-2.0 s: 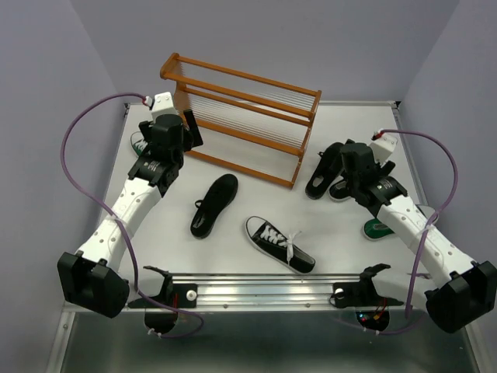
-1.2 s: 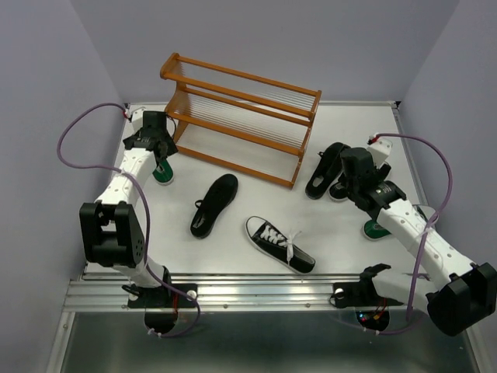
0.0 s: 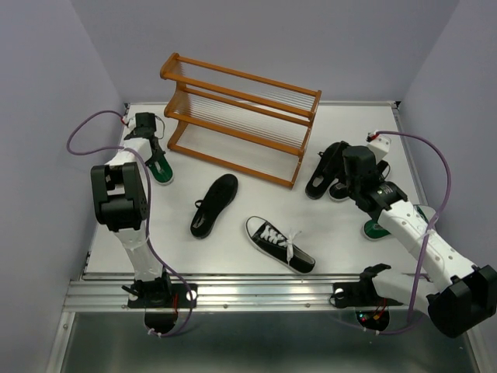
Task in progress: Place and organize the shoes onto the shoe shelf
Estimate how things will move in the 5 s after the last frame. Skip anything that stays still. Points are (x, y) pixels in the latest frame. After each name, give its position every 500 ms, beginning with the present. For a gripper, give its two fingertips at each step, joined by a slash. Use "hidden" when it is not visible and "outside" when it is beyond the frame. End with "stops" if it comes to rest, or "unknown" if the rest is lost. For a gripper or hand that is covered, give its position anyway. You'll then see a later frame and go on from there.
green sneaker with white laces: (153, 158) (147, 153) (160, 154) (190, 153) (197, 131) (197, 123) (191, 115) (188, 110) stops
robot's left gripper: (151, 162)/(154, 161) (142, 155)/(142, 155) (156, 160)/(156, 160) (185, 157)/(185, 157) (193, 133)/(193, 133) (191, 123)/(191, 123) (183, 112)/(183, 112) (182, 106)/(182, 106) (180, 100)/(187, 103) (171, 97)/(188, 101) (182, 116)/(202, 120)

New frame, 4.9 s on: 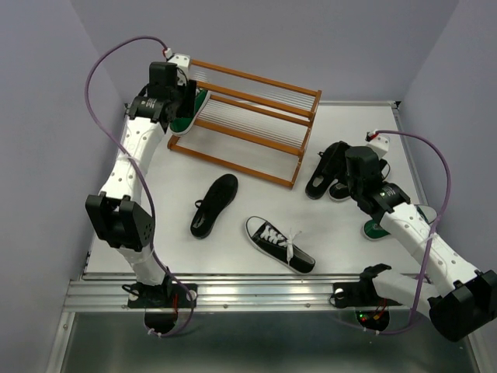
all-black shoe: (214, 205) (214, 205) (214, 205) (214, 205) (213, 191) (212, 174) (216, 164) (222, 177) (231, 183) (242, 174) (253, 161)
robot's left gripper: (171, 106)/(190, 109) (196, 152)/(216, 154) (195, 199)/(217, 200) (204, 211)/(217, 212) (210, 205)/(210, 205) (210, 184)/(210, 184) (214, 169)/(214, 169) (219, 184)/(219, 184) (229, 189)/(229, 189) (240, 181)/(240, 181) (252, 163)/(252, 163)

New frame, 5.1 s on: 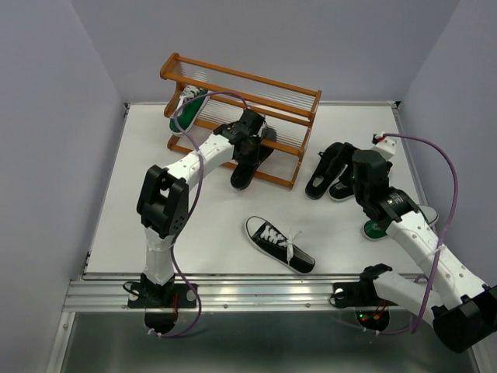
all-black shoe: (255, 158) (258, 154) (262, 155) stops
robot's left gripper: (253, 163)/(253, 163) (256, 160)/(256, 160) (257, 157)/(265, 158) (254, 157)/(268, 159) (248, 173)/(261, 175) (254, 173)/(254, 173) (254, 165)/(254, 165) (254, 165)/(254, 165) (248, 164)/(258, 166) (243, 159)/(256, 161) (236, 161)/(249, 163)
robot's right gripper: (333, 161)/(358, 172) (333, 161)/(358, 172) (333, 161)/(359, 172) (333, 161)/(358, 172) (333, 161)/(358, 172) (333, 161)/(358, 172) (333, 161)/(358, 172) (329, 163)/(354, 174) (318, 178)/(340, 186) (314, 177)/(334, 183) (313, 170)/(331, 176)

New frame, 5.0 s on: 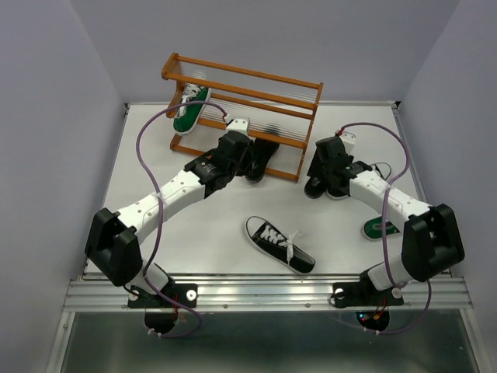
all-black shoe: (326, 170) (326, 170) (326, 170) (325, 176) (323, 190) (320, 200) (318, 202) (318, 202) (320, 200) (318, 187) (304, 196)
robot's left gripper: (236, 161)/(249, 163) (233, 163)/(246, 164) (231, 164)/(244, 166) (229, 164)/(242, 165) (227, 162)/(240, 163) (225, 163)/(238, 164) (226, 164)/(239, 165) (228, 165)/(240, 166) (227, 165)/(240, 166) (223, 154)/(236, 156) (221, 149)/(235, 150)
robot's right gripper: (313, 170)/(331, 176) (311, 170)/(330, 175) (316, 175)/(324, 177) (322, 180)/(322, 180) (324, 186)/(324, 186) (318, 196)/(325, 198) (319, 202)/(332, 205) (322, 210)/(333, 213) (328, 220)/(328, 220) (327, 209)/(327, 209) (316, 214)/(316, 214)

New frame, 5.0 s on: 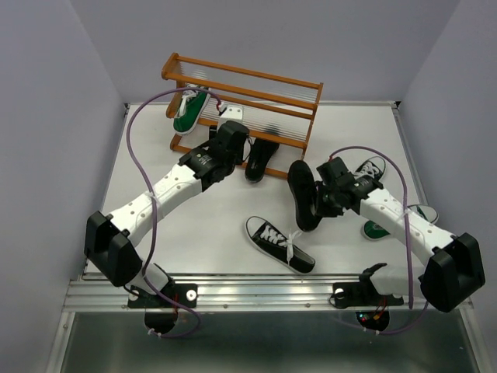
all-black shoe: (304, 196) (296, 180) (289, 166) (288, 159) stops
robot's left gripper: (221, 149)/(235, 150) (220, 147)/(233, 148) (216, 144)/(230, 145) (212, 144)/(226, 145) (211, 144)/(225, 145) (218, 156)/(232, 157) (219, 154)/(232, 156) (216, 138)/(230, 139) stops
robot's right gripper: (316, 214)/(316, 214) (306, 198)/(306, 198) (294, 185)/(294, 185) (293, 178)/(293, 178) (287, 168)/(297, 172) (283, 163)/(299, 170) (284, 184)/(306, 187) (281, 230)/(302, 227) (294, 248)/(313, 247) (297, 251)/(312, 250) (293, 256)/(304, 254)

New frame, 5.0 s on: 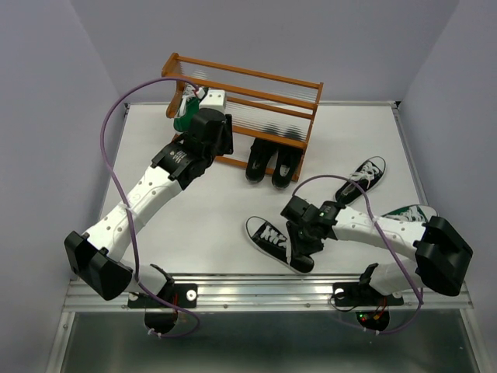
black sneaker with white laces: (280, 245) (278, 243) (265, 232) (261, 230) (258, 225) (248, 179) (258, 111) (284, 69) (286, 69) (283, 76) (280, 82)
robot's left gripper: (215, 137)/(229, 138) (211, 136)/(226, 136) (205, 133)/(219, 133) (203, 135)/(217, 135) (202, 135)/(217, 134) (187, 123)/(201, 121) (174, 117)/(189, 114) (173, 118)/(188, 115) stops
robot's right gripper: (293, 256)/(304, 254) (299, 251)/(299, 251) (281, 243)/(281, 243) (266, 239)/(282, 236) (273, 239)/(273, 239) (255, 190)/(255, 190) (266, 121)/(266, 121) (288, 89)/(288, 89) (288, 90)/(288, 90) (286, 95)/(287, 95) (281, 83)/(293, 88)

